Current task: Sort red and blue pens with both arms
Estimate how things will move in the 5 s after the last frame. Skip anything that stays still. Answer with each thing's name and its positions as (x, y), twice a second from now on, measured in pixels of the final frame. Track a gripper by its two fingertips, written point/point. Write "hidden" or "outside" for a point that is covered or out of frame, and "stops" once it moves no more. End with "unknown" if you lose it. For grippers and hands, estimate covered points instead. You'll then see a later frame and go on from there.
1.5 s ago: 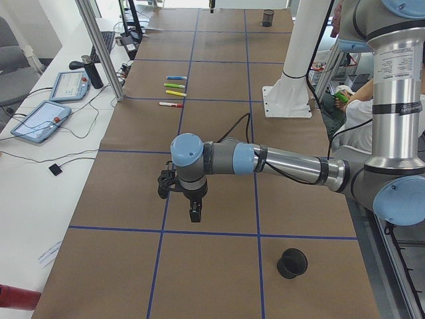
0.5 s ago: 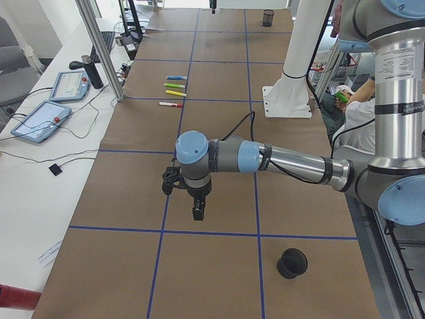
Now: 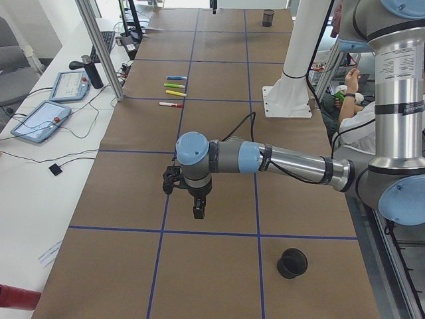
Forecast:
robot's left gripper: (201, 215)/(204, 192) (200, 213)/(204, 190) (194, 204)/(199, 182) (179, 163)/(186, 144) (185, 124)/(191, 109) (180, 117)/(186, 104) (174, 108)/(181, 98) (173, 105)/(179, 97) (174, 107)/(179, 101) (176, 108)/(180, 103) (177, 106)/(178, 104)
robot's right gripper: (213, 16)/(210, 11) (213, 17)/(210, 11) (212, 21)/(209, 16) (212, 26)/(207, 21) (211, 26)/(207, 22) (211, 28)/(206, 24) stops

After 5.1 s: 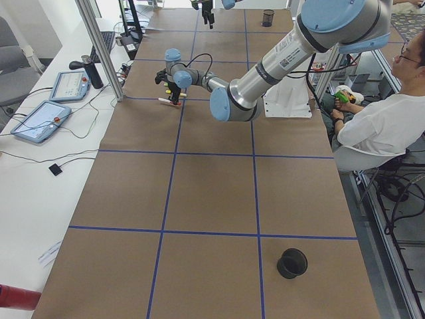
white marker with red cap: (169, 102) (161, 119) (153, 140) (153, 203) (187, 252) (229, 276) (268, 268) (296, 260) (307, 256) (301, 257) (294, 259)
robot's left gripper: (175, 105)/(176, 103) (169, 115)/(170, 113) (159, 143)/(161, 140) (159, 206)/(161, 202) (195, 263)/(196, 258) (243, 283)/(242, 277) (280, 269)/(278, 264) (312, 257)/(309, 252) (321, 253)/(318, 248) (321, 255)/(318, 250) (314, 262)/(301, 245)
robot's right gripper: (210, 31)/(205, 26) (205, 31)/(201, 27) (200, 36)/(196, 31) (198, 38)/(195, 32) (197, 43)/(195, 38) (199, 47)/(196, 41) (197, 51)/(196, 46) (194, 57)/(193, 52) (192, 62)/(192, 55) (192, 64)/(192, 57) (190, 65)/(190, 59)

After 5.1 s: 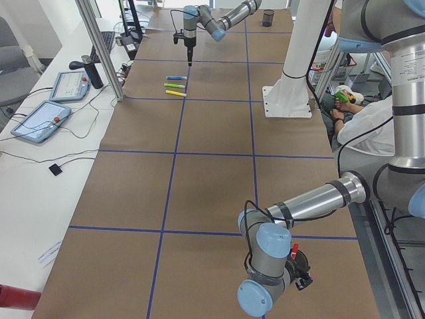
blue marker: (177, 78) (177, 78) (177, 78) (177, 78) (177, 78) (176, 75) (176, 66) (175, 58) (183, 46) (195, 33) (206, 19)
robot's left gripper: (307, 265)/(292, 244) (265, 272)/(254, 246) (219, 262)/(217, 233) (209, 245)/(209, 217) (208, 243)/(209, 215) (209, 242)/(209, 215) (208, 242)/(209, 214) (207, 238)/(207, 210) (200, 231)/(202, 204) (180, 207)/(185, 183) (166, 183)/(171, 161)
robot's right gripper: (189, 66)/(189, 60) (185, 72)/(186, 65) (180, 76)/(183, 68) (179, 79)/(182, 72) (181, 81)/(183, 76) (182, 82)/(183, 78) (182, 80)/(183, 78) (181, 66)/(181, 65) (185, 44)/(185, 43) (195, 28)/(195, 27) (211, 19)/(211, 18)

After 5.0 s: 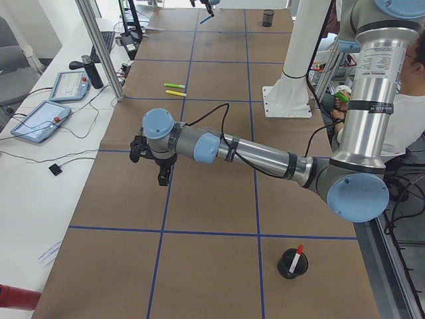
blue marker: (207, 19) (230, 14) (248, 8) (259, 4) (267, 3) (272, 4) (270, 10) (269, 16) stops
robot's left gripper: (166, 182)/(171, 161) (166, 167)/(171, 148) (166, 163)/(172, 143) (168, 154)/(174, 135) (169, 150)/(175, 131) (169, 146)/(175, 127) (170, 143)/(177, 124) (171, 142)/(177, 123) (174, 147)/(179, 128) (175, 156)/(180, 136) (170, 171)/(175, 153)
robot's right gripper: (212, 19)/(211, 18) (235, 13)/(234, 12) (252, 5)/(252, 4) (266, 2)/(265, 1) outside outside (274, 4)/(274, 3) (270, 7)/(270, 6) (251, 11)/(252, 8) (225, 10)/(224, 7) (205, 12)/(204, 7)

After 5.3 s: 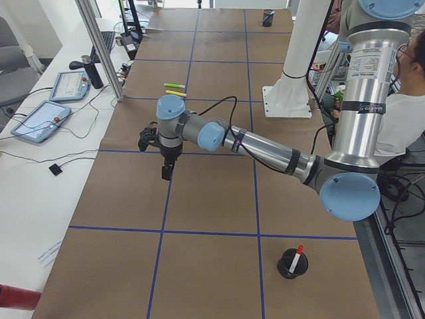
robot's left gripper: (168, 179)/(174, 161) (174, 181)/(181, 162) (176, 180)/(182, 160) (177, 179)/(183, 159) (176, 178)/(183, 159) (176, 179)/(183, 159) (176, 180)/(182, 161) (177, 183)/(183, 164) (177, 182)/(183, 162) stops
robot's right gripper: (199, 11)/(197, 6) (196, 14)/(195, 8) (197, 16)/(196, 10) (198, 18)/(196, 12) (199, 20)/(197, 14) (199, 20)/(197, 14) (199, 21)/(197, 15) (200, 21)/(198, 15) stops

